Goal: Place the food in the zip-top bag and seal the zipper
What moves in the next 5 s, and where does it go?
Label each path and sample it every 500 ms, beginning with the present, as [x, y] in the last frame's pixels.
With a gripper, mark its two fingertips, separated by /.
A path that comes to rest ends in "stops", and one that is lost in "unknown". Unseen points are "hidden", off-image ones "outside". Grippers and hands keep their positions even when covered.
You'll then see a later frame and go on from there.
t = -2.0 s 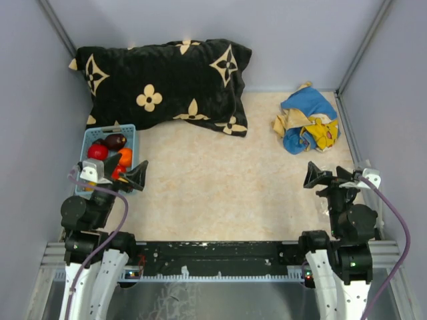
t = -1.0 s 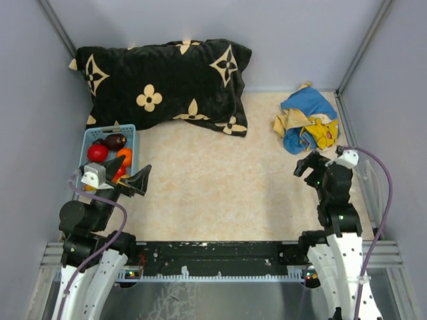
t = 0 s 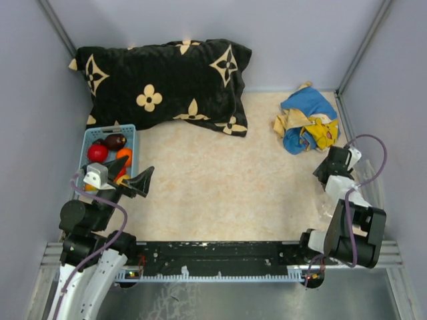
clear zip-top bag: [348, 193] [316, 185] [266, 187] [246, 177] [245, 172] [244, 172] [238, 174] [228, 177] [228, 177] [226, 174] [224, 171]
robot's left gripper: [129, 156]/[152, 165] [129, 156]/[152, 166] [129, 156]/[152, 166] [137, 155]/[159, 165] [159, 155]/[177, 164] [186, 166]/[200, 170] [202, 174]/[216, 177] [203, 176]/[216, 178] [195, 173]/[210, 176] [194, 178]/[209, 180] [194, 177]/[209, 180]
robot's right gripper: [322, 174]/[331, 181] [294, 172]/[295, 172] [238, 161]/[240, 162] [217, 149]/[228, 150] [266, 152]/[279, 157] [267, 162]/[278, 167] [261, 159]/[268, 162] [252, 162]/[259, 164] [249, 163]/[258, 167] [245, 161]/[248, 162] [244, 158]/[246, 158]

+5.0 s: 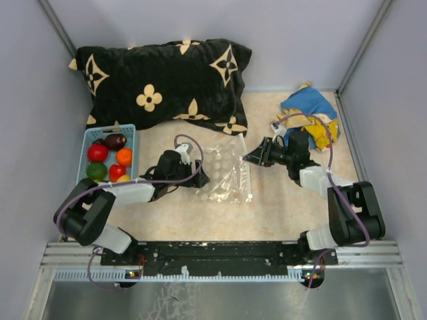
clear zip-top bag: [224, 171] [226, 158] [227, 145] [220, 144] [207, 148] [201, 147] stops
robot's left gripper: [194, 177]/[209, 179] [196, 174]/[211, 176] [189, 158]/[204, 159] [187, 150]/[200, 149] [190, 151]/[200, 149] [191, 153]/[198, 151] [190, 152]/[192, 152] [188, 153]/[188, 153] [190, 150]/[190, 150] [191, 150]/[191, 150] [194, 153]/[194, 153]
robot's right gripper: [244, 157]/[246, 158] [234, 157]/[235, 157] [232, 138]/[232, 138] [220, 146]/[220, 146] [206, 159]/[206, 158] [200, 160]/[200, 159] [196, 165]/[196, 164] [197, 165]/[206, 155] [200, 172]/[214, 158] [203, 164]/[218, 151] [206, 154]/[219, 144]

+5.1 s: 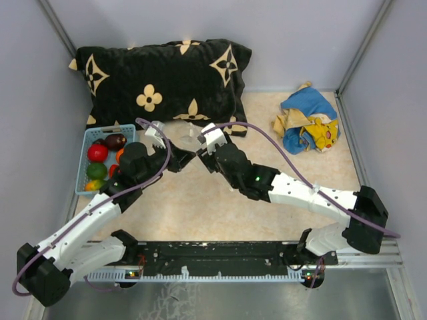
clear zip-top bag: [200, 147] [197, 151] [197, 145] [193, 148] [190, 149] [189, 150] [190, 148] [194, 147] [201, 148] [206, 149] [210, 148]
robot's left gripper: [195, 153]/[195, 153] [189, 157]/[189, 157] [184, 153]/[188, 153] [178, 170]/[190, 169] [178, 172]/[191, 169] [184, 168]/[184, 168] [182, 167]/[182, 167] [175, 161]/[175, 161] [186, 163]/[186, 163] [194, 164]/[194, 164] [197, 162]/[197, 162]
robot's right gripper: [206, 153]/[219, 144] [221, 146]/[222, 146] [220, 136]/[220, 136] [205, 154]/[206, 154] [200, 152]/[200, 152] [200, 153]/[201, 153] [203, 147]/[204, 146] [217, 141]/[217, 140] [219, 145]/[222, 143] [216, 157]/[224, 151] [215, 160]/[228, 151]

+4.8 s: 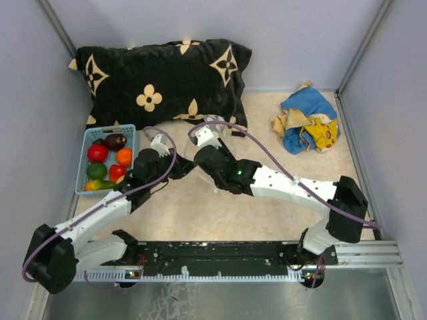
clear zip-top bag: [209, 149] [211, 147] [215, 142] [220, 147] [218, 149] [212, 148] stops
robot's left gripper: [196, 163]/[196, 163] [198, 160]/[198, 160] [197, 164]/[197, 164] [198, 163]/[203, 162] [179, 163]/[194, 160] [126, 158]/[144, 149] [107, 168]/[126, 158] [107, 176]/[122, 167] [110, 176]/[126, 167] [112, 175]/[126, 167] [109, 163]/[122, 154]
robot's right gripper: [216, 157]/[225, 152] [216, 165]/[230, 157] [230, 157]/[230, 157] [228, 156]/[228, 156] [221, 155]/[221, 155] [213, 154]/[213, 153] [211, 152]/[212, 152] [212, 156]/[212, 155] stops

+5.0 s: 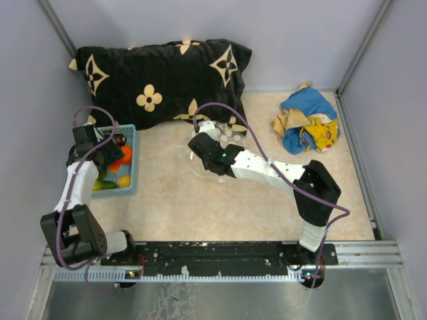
clear zip-top bag: [211, 149] [209, 151] [203, 152] [198, 152] [197, 151] [197, 151] [197, 150] [198, 147] [198, 145] stops
small red-orange fruit with stem: [115, 163] [143, 162] [165, 159] [179, 156] [183, 158] [190, 158] [197, 159] [200, 160] stops
robot's left gripper: [109, 163]/[123, 154] [130, 154]/[141, 146] [173, 158]/[180, 152] [180, 153]/[186, 147] [181, 155]/[188, 150] [180, 150]/[190, 145] [162, 147]/[178, 144] [171, 161]/[176, 160] [181, 153]/[181, 153] [185, 154]/[185, 154] [182, 149]/[182, 149]
robot's right gripper: [211, 158]/[212, 158] [210, 158]/[210, 157] [206, 159]/[206, 158] [201, 161]/[201, 161] [197, 160]/[197, 160] [195, 159]/[195, 159] [197, 157]/[197, 157] [198, 156]/[198, 156] [213, 145]/[214, 145] [214, 144]/[219, 142] [219, 139]/[220, 139]

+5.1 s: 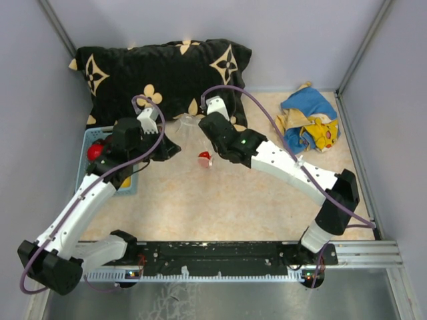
clear zip-top bag: [198, 141] [209, 141] [213, 142] [212, 142] [210, 143] [210, 143] [210, 143] [211, 143] stops
small red-orange fruit with stem: [205, 159] [222, 157] [230, 155] [228, 155] hidden hidden hidden hidden hidden hidden hidden
light blue basket of produce: [107, 160] [107, 160] [107, 160] [107, 160] [107, 161] [110, 162] [112, 163] [114, 165] stops
robot's left gripper: [180, 148]/[180, 148] [179, 147]/[187, 148] [131, 151]/[145, 145] [113, 177]/[129, 167] [112, 185]/[128, 172] [118, 187]/[133, 174] [123, 177]/[134, 167] [119, 183]/[131, 171] [124, 191]/[136, 179] [127, 179]/[134, 172] [122, 178]/[133, 168]

